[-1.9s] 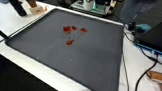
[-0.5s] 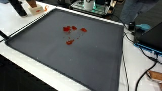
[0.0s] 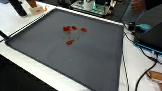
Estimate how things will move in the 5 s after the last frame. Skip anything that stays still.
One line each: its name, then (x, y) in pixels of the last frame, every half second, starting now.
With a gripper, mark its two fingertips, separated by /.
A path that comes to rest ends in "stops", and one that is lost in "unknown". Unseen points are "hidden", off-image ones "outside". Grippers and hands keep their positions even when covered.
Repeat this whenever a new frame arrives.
wooden stick: hidden hidden hidden hidden hidden (67, 3) (65, 10) (65, 16) (65, 22) (66, 24) (66, 24)
gripper: outside outside outside outside outside outside (61, 5)/(62, 5) (63, 15)/(64, 14) (63, 20)/(63, 19) (64, 22)/(64, 21) (64, 22)/(65, 22)

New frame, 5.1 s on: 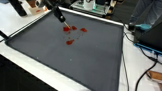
wooden stick: (67, 24) (66, 23) (67, 19) (69, 13) (71, 10) (71, 10) (71, 10) (70, 9) (70, 8) (70, 8) (70, 13)
gripper: (64, 22)/(65, 22) (64, 21)/(64, 21) (65, 16)/(65, 16) (66, 9)/(66, 9) (68, 4)/(69, 4) (69, 4)/(71, 5) (70, 5)/(71, 6) (70, 5)/(71, 6) (69, 4)/(70, 5) (70, 5)/(71, 7) (70, 11)/(70, 13)

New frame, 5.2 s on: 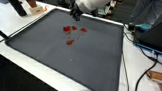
wooden stick: (69, 15) hidden hidden hidden hidden (71, 24) (73, 20) (74, 15) (74, 14) (72, 16) (70, 18)
gripper: (70, 13)/(70, 15) (71, 17)/(72, 19) (71, 19)/(71, 21) (71, 21)/(71, 23) (70, 23)/(70, 24) (71, 21)/(71, 22) (71, 17)/(72, 18) (73, 10)/(74, 11) (74, 7)/(75, 8) (73, 7)/(75, 8) (68, 14)/(69, 14)

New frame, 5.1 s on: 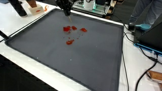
wooden stick: (70, 18) (68, 23) (66, 25) (66, 26) (66, 27) (66, 26) (65, 24) (65, 22) (65, 19) (65, 14) (65, 11)
gripper: (67, 15)/(69, 15) (65, 19)/(66, 20) (63, 22)/(64, 22) (64, 23)/(65, 24) (64, 24)/(65, 25) (64, 24)/(65, 25) (64, 23)/(65, 23) (62, 19)/(64, 20) (62, 15)/(63, 15) (62, 9)/(63, 9) (63, 6)/(64, 7)

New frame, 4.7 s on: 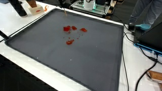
wooden stick: (65, 12) (66, 12) (69, 14) (73, 19) (75, 21) (80, 25) (80, 28) (77, 29) (74, 29) (72, 29) (70, 29)
gripper: (62, 7)/(64, 7) (63, 6)/(64, 7) (66, 10)/(67, 10) (69, 15)/(70, 15) (72, 19)/(73, 18) (77, 23)/(78, 22) (77, 26)/(78, 25) (74, 27)/(75, 26) (70, 26)/(71, 26) (68, 26)/(68, 26) (67, 26)/(68, 26)

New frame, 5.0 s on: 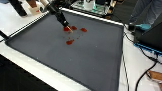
wooden stick: (70, 29) (70, 29) (70, 28) (67, 26) (64, 24) (63, 22) (62, 19) (62, 17) hidden hidden hidden
gripper: (67, 26)/(68, 26) (68, 27)/(69, 26) (68, 25)/(68, 25) (64, 22)/(64, 21) (61, 20)/(61, 20) (60, 17)/(61, 18) (61, 12)/(61, 13) (61, 14)/(61, 15) (59, 15)/(60, 16) (58, 16)/(59, 18) (59, 18)/(59, 20)

